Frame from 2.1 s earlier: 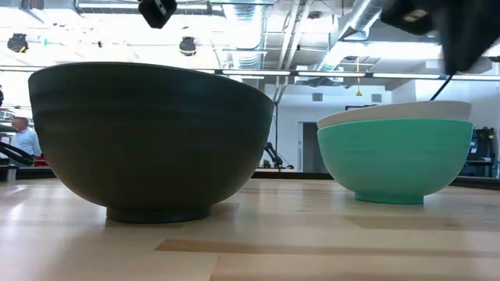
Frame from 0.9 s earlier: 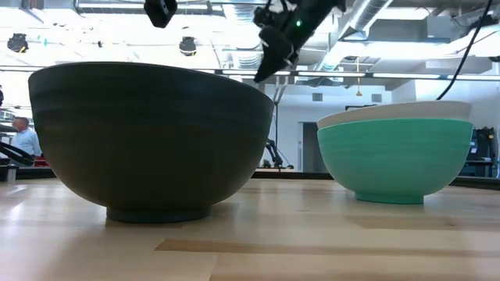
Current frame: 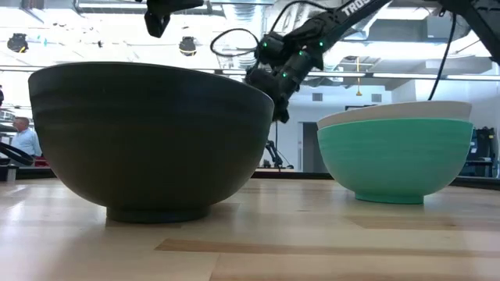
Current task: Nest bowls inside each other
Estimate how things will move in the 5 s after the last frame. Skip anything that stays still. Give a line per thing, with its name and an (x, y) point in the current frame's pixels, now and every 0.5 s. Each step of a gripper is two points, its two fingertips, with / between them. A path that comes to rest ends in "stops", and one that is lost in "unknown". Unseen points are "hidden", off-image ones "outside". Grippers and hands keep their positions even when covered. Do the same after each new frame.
robot's left gripper: (204, 3)/outside (204, 3)/outside (204, 3)/outside outside (200, 22)/(202, 12) (197, 30)/(200, 23) stops
robot's right gripper: (246, 125)/(249, 130) (256, 127)/(252, 127) (251, 126)/(244, 122) (244, 142)/(237, 136) (238, 138)/(232, 132) (238, 138)/(232, 132) (243, 161)/(235, 154) (232, 152)/(226, 144) (234, 152)/(231, 149) (233, 151)/(233, 151) (238, 144)/(238, 144)

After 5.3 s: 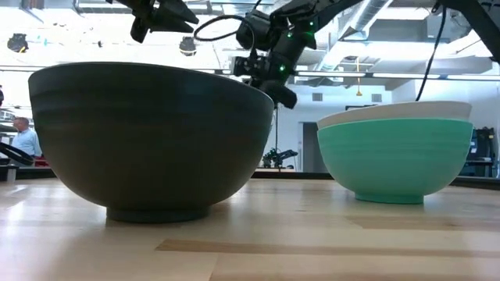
mint green bowl: (395, 159) (395, 159) (395, 159) (395, 159) (395, 159) (395, 159) (395, 159) (395, 159) (395, 159) (387, 159) (379, 162)
beige bowl: (395, 142) (395, 142) (395, 142) (395, 142) (395, 142) (395, 142) (395, 142) (395, 142) (395, 142) (386, 144) (379, 148)
blue bowl: hidden hidden (270, 95) (287, 61) (325, 68) (366, 65) (398, 53) (409, 78) (391, 93) (385, 112) (380, 130)
robot's left gripper: (194, 30)/(198, 23) (184, 26)/(188, 19) (182, 28)/(186, 22) (179, 20)/(182, 12) (179, 19)/(183, 11) (179, 18)/(183, 11) (180, 18)/(183, 10) (184, 7)/outside stops
robot's right gripper: (245, 127)/(245, 127) (259, 99)/(259, 99) (280, 80)/(279, 80) (302, 35)/(301, 35) (354, 52)/(353, 53) (397, 33)/(395, 34) (443, 9)/(441, 10) (459, 45)/(456, 46) (432, 64)/(430, 64) (430, 76)/(429, 76) (427, 110)/(418, 111)

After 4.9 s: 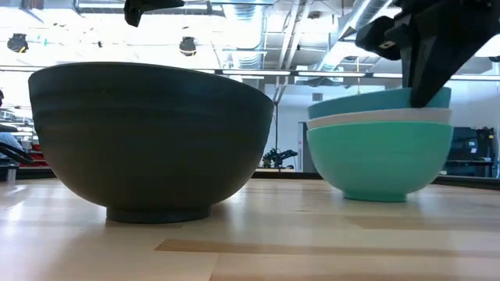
robot's left gripper: (185, 4)/outside (185, 3)/outside (174, 21)/(174, 10) (173, 42)/(171, 29) (179, 59)/(179, 47) (175, 83)/(177, 75) (173, 99)/(174, 91) (177, 98)/(178, 91) (167, 107)/(168, 99) (148, 135)/(143, 129) (173, 119)/(170, 115)
robot's right gripper: (421, 106)/(418, 107) (424, 110)/(403, 112) outside/(348, 9) (282, 1)/(284, 7) (267, 34)/(274, 35) (253, 34)/(260, 40) (264, 55)/(264, 61) (284, 16)/(283, 27) (335, 3)/(327, 19) stops

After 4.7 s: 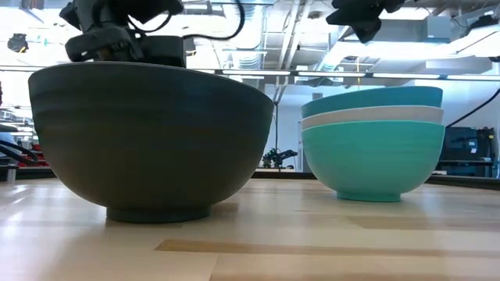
mint green bowl: (373, 159) (373, 159) (373, 159) (373, 159) (373, 159) (373, 159) (373, 159) (373, 159) (440, 160) (457, 160) (457, 160)
beige bowl: (373, 144) (373, 144) (373, 144) (373, 144) (373, 144) (373, 144) (373, 144) (373, 144) (440, 142) (457, 141) (457, 141)
blue bowl: (373, 126) (373, 126) (373, 126) (373, 126) (373, 126) (373, 126) (373, 126) (373, 126) (439, 121) (455, 120) (455, 120)
black bowl: hidden hidden hidden hidden hidden hidden hidden (250, 80) (307, 54) (332, 31) (362, 32)
robot's left gripper: (154, 147)/(150, 143) (177, 118)/(174, 116) (176, 125)/(173, 122) (176, 125)/(173, 122) (174, 135)/(171, 134) (184, 157)/(182, 156) (212, 130)/(212, 130) (254, 60)/(254, 60) (330, 40)/(330, 40) outside outside
robot's right gripper: (335, 2)/(328, 19) (334, 2)/(328, 20) (334, 2)/(328, 20) (334, 2)/(328, 20) (334, 2)/(328, 20) (334, 3)/(328, 21) (350, 14)/(343, 30) (383, 9)/(376, 25) (404, 12)/(394, 28) (455, 12)/(437, 33) (472, 11)/(451, 33)

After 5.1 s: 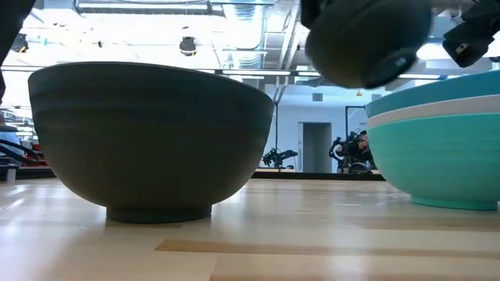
mint green bowl: (457, 160) (454, 160) (450, 159) (447, 159) (417, 160) (388, 160) (362, 160) (352, 160) stops
beige bowl: (457, 141) (454, 141) (450, 141) (447, 141) (417, 144) (387, 146) (361, 147) (351, 146) stops
blue bowl: (455, 120) (452, 120) (449, 121) (446, 121) (417, 124) (387, 128) (361, 130) (351, 127) stops
black bowl: (369, 34) (390, 49) (411, 65) (433, 80) (408, 90) (383, 100) (360, 107) (349, 101) (348, 105) stops
robot's left gripper: outside outside outside (488, 19)/(488, 19) (486, 65)/(486, 65) (431, 100)/(431, 100) (367, 109)/(367, 109) (352, 74)/(355, 65) (354, 45)/(358, 30) (292, 15)/(293, 1) outside
robot's right gripper: (471, 12)/(450, 34) (471, 13)/(449, 35) (471, 13)/(449, 35) (470, 13)/(449, 35) (470, 13)/(449, 35) (470, 13)/(449, 35) (470, 13)/(450, 35) (470, 13)/(449, 36) (465, 16)/(446, 37) (463, 13)/(446, 36) (457, 4)/(441, 28)

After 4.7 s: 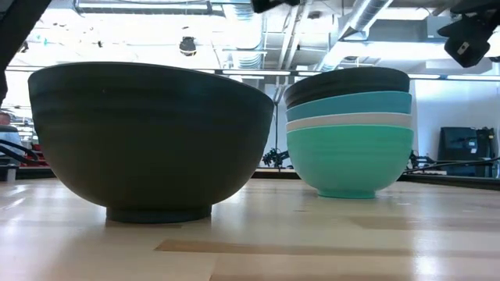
black bowl: (151, 140) (151, 140) (151, 140) (151, 140) (151, 140) (151, 140) (151, 140) (151, 140) (152, 140) (169, 119) (230, 32)
robot's left gripper: (292, 4)/outside outside outside (201, 32)/(198, 20) (181, 70)/(180, 57) (175, 94)/(174, 82) (164, 100)/(163, 87) (167, 101)/(166, 89) (176, 128)/(176, 117) (176, 134)/(176, 132) (228, 62)/(228, 62)
robot's right gripper: (458, 8)/(442, 32) (456, 2)/(440, 26) outside/(438, 18) outside/(438, 18) outside/(438, 19) outside/(438, 19) outside/(442, 21) (465, 5)/(440, 28) (463, 2)/(439, 25) outside/(437, 21) (464, 4)/(439, 26)

